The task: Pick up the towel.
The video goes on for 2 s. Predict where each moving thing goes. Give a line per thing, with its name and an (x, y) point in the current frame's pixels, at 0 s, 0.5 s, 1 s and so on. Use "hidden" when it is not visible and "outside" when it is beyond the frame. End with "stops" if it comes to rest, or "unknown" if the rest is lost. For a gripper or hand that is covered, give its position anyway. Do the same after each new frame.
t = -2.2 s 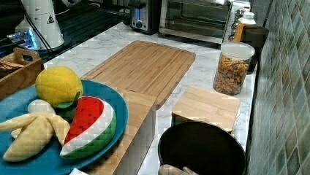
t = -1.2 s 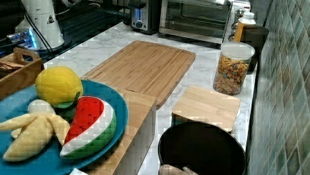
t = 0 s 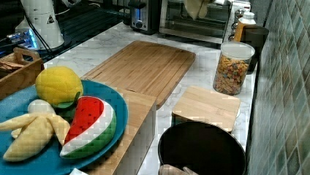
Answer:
beige striped towel: (196, 7) (171, 13) (166, 15) stops

